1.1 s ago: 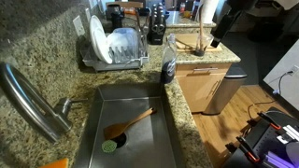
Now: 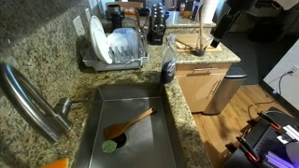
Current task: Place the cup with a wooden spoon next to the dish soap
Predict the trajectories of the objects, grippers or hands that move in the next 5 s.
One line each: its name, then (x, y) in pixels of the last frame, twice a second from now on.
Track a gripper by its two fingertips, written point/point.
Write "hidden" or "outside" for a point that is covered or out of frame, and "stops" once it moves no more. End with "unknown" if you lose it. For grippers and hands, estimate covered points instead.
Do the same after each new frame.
gripper: (222, 34)/(214, 44) outside (240, 10)/(225, 10) (248, 21)/(232, 20) (244, 27)/(229, 26) (239, 32)/(225, 30) (235, 36)/(221, 34) (232, 32)/(219, 27) (218, 41)/(206, 37) (219, 42)/(208, 38) (217, 44)/(208, 41)

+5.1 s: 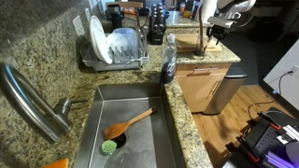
clear plastic cup: (202, 45) (204, 46) (204, 45) (199, 36) (189, 36) (177, 39) (170, 43) (169, 48) (167, 51) (165, 52) (163, 53)
long wooden spoon: (201, 28) (203, 29) (203, 29) (195, 19) (184, 20) (172, 23) (165, 26) (165, 32) (164, 35) (162, 36) (160, 38)
gripper: (216, 44)/(209, 42) (213, 43)/(211, 43) (213, 42)/(211, 41) (206, 27)/(204, 27) (204, 32)/(203, 32) (179, 35)/(177, 34) (179, 43)/(177, 42) (179, 48)/(177, 48) (169, 52)/(167, 51) (170, 52)/(167, 51) (174, 51)/(164, 49)

